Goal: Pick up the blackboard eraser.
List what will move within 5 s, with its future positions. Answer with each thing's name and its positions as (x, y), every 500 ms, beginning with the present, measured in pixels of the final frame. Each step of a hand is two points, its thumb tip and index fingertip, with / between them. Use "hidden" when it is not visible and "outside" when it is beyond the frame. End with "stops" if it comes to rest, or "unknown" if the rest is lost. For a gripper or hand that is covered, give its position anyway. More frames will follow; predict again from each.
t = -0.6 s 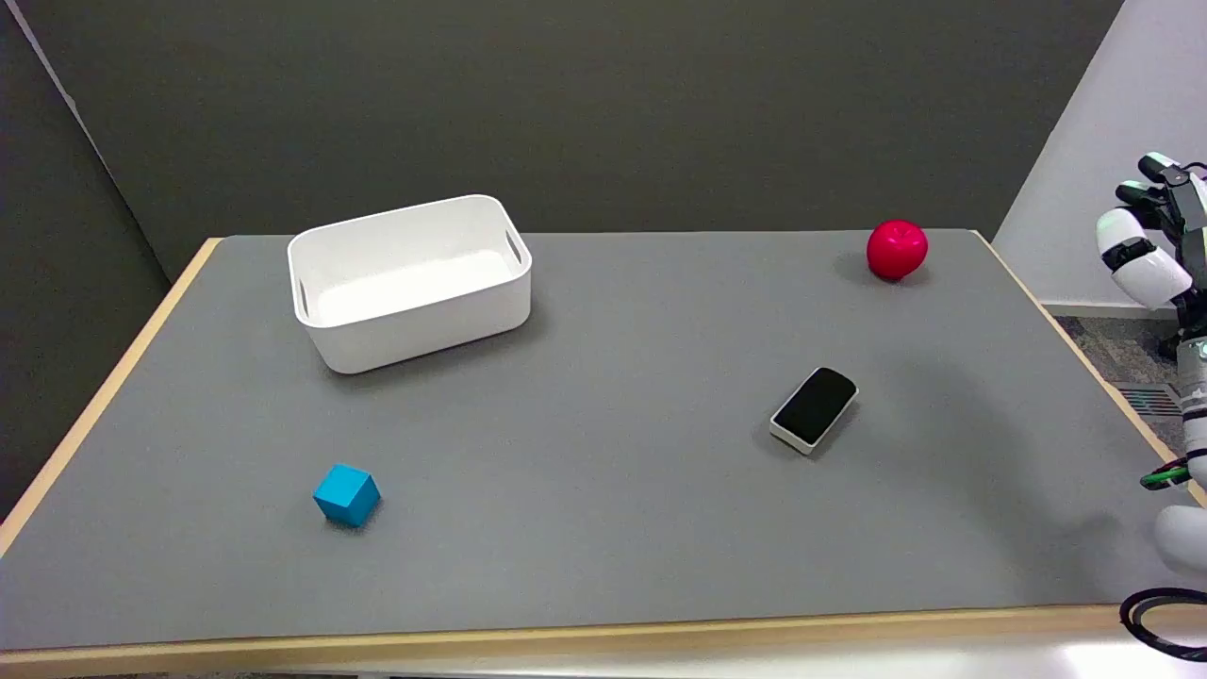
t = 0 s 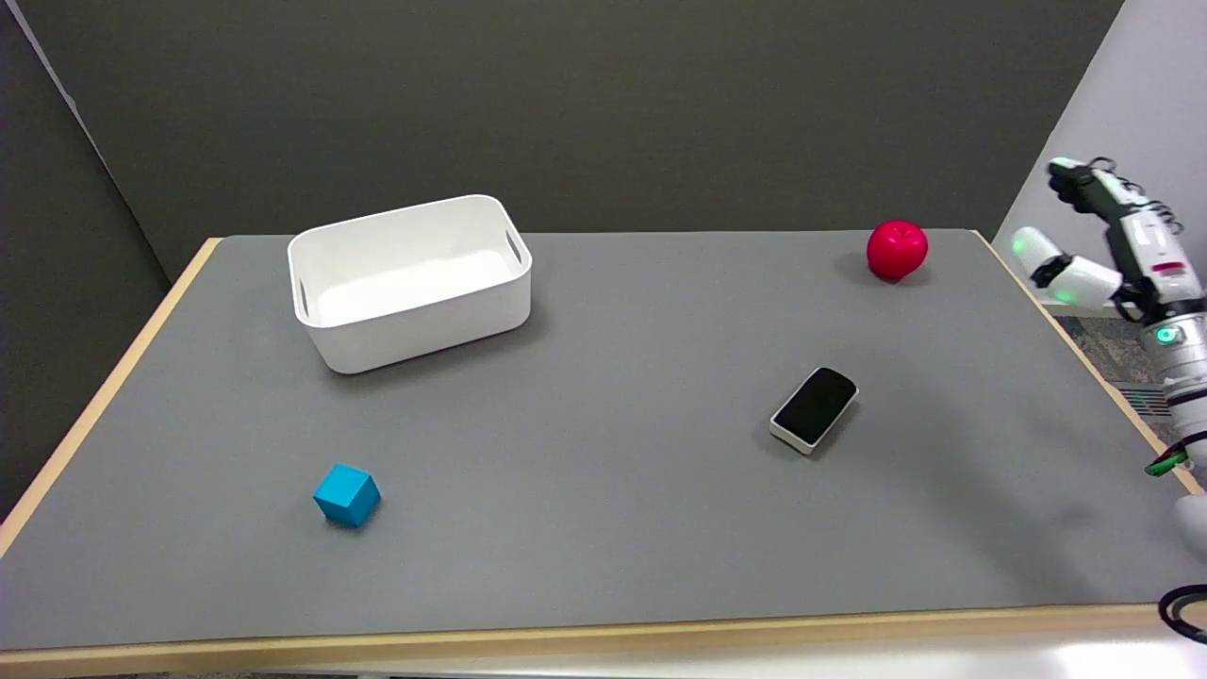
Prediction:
white five-fingered robot hand: (1018, 236)/(1050, 174) (951, 311)/(954, 224) (883, 386)/(857, 274) (831, 438)/(779, 316) (827, 445)/(760, 336) (847, 439)/(772, 341) (845, 439)/(759, 356) (836, 436)/(748, 372) (838, 433)/(754, 382) (838, 443)/(768, 390) (837, 445)/(783, 389)

